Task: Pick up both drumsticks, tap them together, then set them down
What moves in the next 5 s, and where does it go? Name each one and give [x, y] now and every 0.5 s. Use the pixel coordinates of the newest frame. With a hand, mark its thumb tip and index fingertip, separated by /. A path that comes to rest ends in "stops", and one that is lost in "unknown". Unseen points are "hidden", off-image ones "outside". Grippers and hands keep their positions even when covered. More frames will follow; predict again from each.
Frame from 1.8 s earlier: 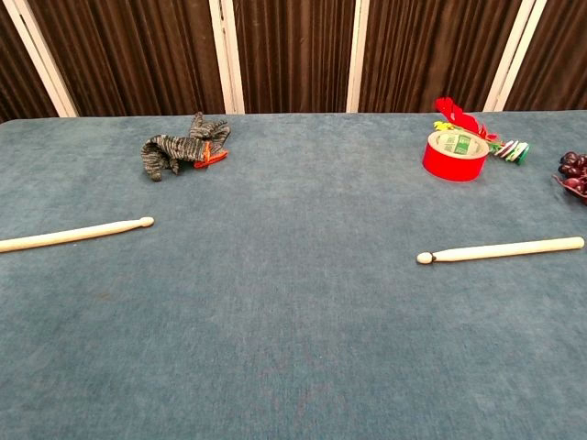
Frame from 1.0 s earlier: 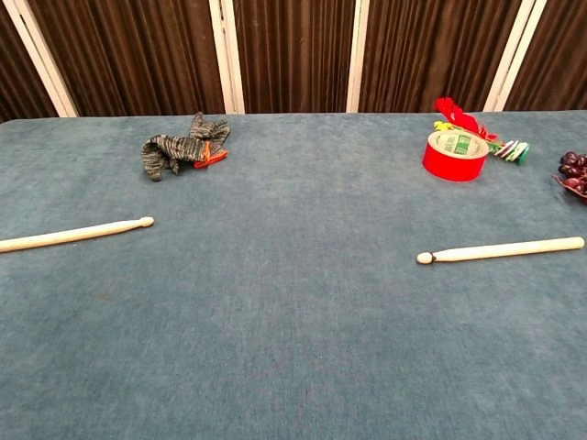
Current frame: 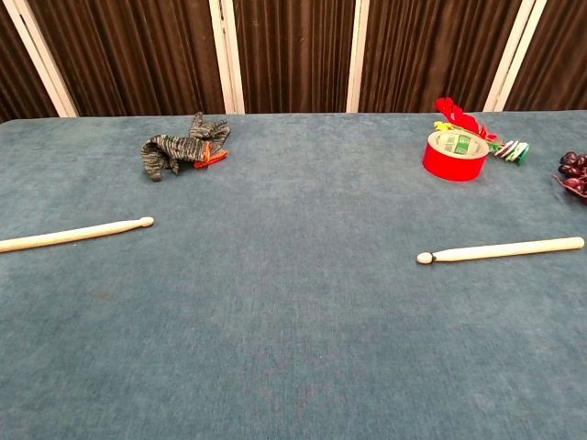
plain wooden drumstick: [73, 235] [73, 235] [73, 235] [73, 235] [73, 235] [73, 237] [74, 243] [74, 249] [65, 254] stops
left robot hand: outside outside outside [21, 242]/[35, 214] [40, 246]/[51, 227] [52, 246]/[60, 232] [63, 247]/[69, 237] [60, 259]/[65, 244] [25, 272]/[33, 256] [14, 276]/[24, 258] outside

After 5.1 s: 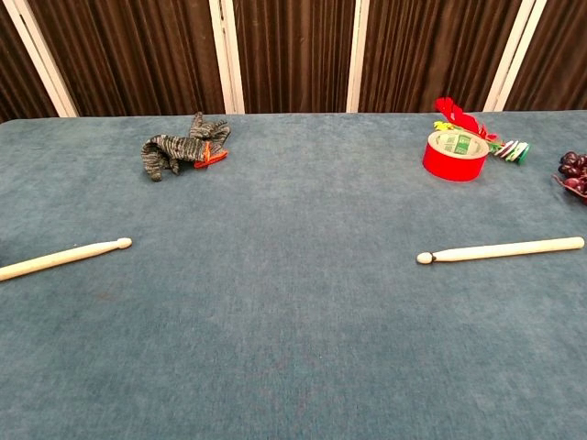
plain wooden drumstick: [61, 258] [61, 255] [61, 255] [62, 256] [62, 256] [62, 251] [60, 242] [58, 206] [52, 138] [46, 119] [56, 112]
left robot hand: outside [0, 279]/[1, 261] [0, 278]/[4, 262] [0, 278]/[7, 263] [0, 278]/[8, 264] [0, 275]/[8, 260] [0, 266]/[4, 250] [0, 229]/[1, 211] outside outside [4, 146]/[11, 124]

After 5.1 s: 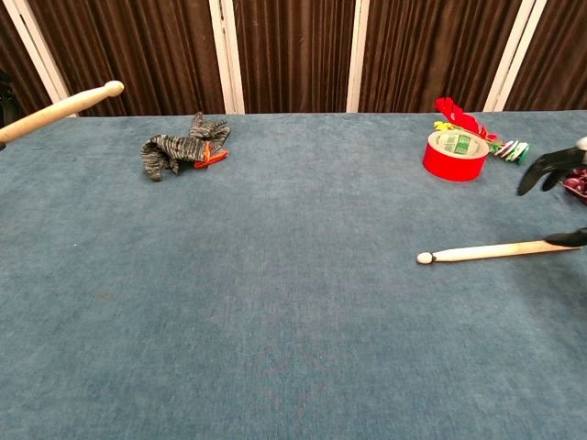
plain wooden drumstick: [58, 111] [53, 89] [45, 68] [40, 64] [38, 65] [37, 67] [36, 66] [34, 64] [31, 61] [29, 56] [28, 52]
left robot hand: [4, 146]/[11, 124] [0, 126]/[3, 102] outside outside outside outside outside outside outside outside outside
right robot hand: [546, 239]/[520, 192] [524, 243]/[500, 205] [530, 253]/[513, 222] [521, 257]/[506, 228] [514, 260]/[501, 233] [509, 258]/[503, 237] [505, 253]/[503, 238] [503, 253]/[503, 239] [501, 256]/[501, 241] [499, 255]/[502, 240] [499, 251]/[501, 236]

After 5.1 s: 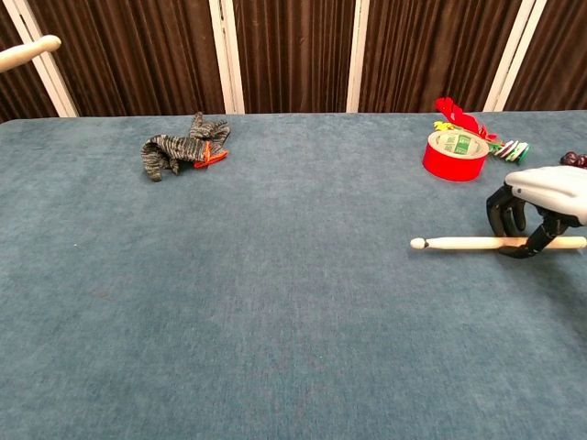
plain wooden drumstick: [28, 51] [30, 51] [37, 60] [62, 75] [128, 66] [173, 68] [208, 70] [248, 84] [287, 86] [311, 76] [324, 73]
wooden drumstick with black ring: [499, 243] [508, 202] [528, 127] [548, 51] [550, 29] [527, 51] [498, 80] [460, 72] [433, 56] [411, 66] [384, 66]
left robot hand: outside outside outside [41, 118]/[33, 101] [112, 111]/[105, 95] [152, 114]/[147, 101] [183, 116]/[179, 104] [219, 134]/[212, 122] [258, 137]/[250, 127] [282, 129]/[272, 120] [296, 126]/[284, 119]
right robot hand: [499, 250]/[501, 236] [512, 210]/[513, 194] [529, 170]/[532, 154] outside outside [557, 73]/[564, 55] [499, 88]/[506, 71] [457, 79]/[465, 63] [430, 63]/[438, 46] [407, 72]/[416, 56] [382, 73]/[390, 57]

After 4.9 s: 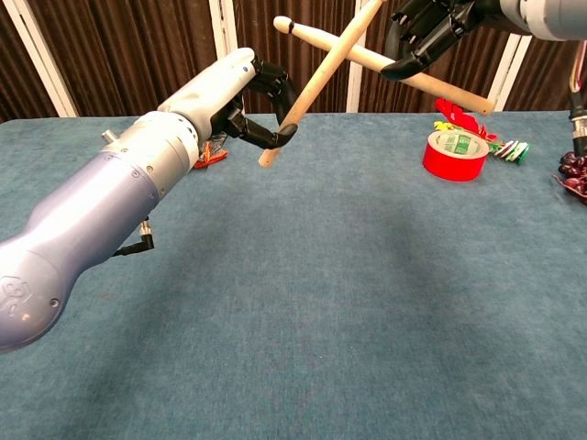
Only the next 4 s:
plain wooden drumstick: [324, 73] [324, 72] [317, 75] [276, 60] [151, 49] [73, 104] [61, 168] [94, 214] [107, 225]
wooden drumstick with black ring: [384, 65] [383, 71] [398, 63] [434, 77] [483, 110] [494, 165] [506, 209] [511, 242] [512, 253]
left robot hand: [296, 126]/[284, 119] [297, 126]/[284, 118] [289, 127]/[278, 119] [253, 105]/[245, 91] [147, 76]/[141, 53] outside [38, 218]/[43, 201] [32, 207]/[51, 186] outside
right robot hand: [382, 71]/[391, 56] [379, 77]/[386, 61] [393, 69]/[401, 54] [428, 83]/[435, 68] [472, 116]/[478, 100] [497, 173]/[501, 157] [520, 217]/[523, 202] [538, 241]/[520, 206] [570, 216]/[536, 164]

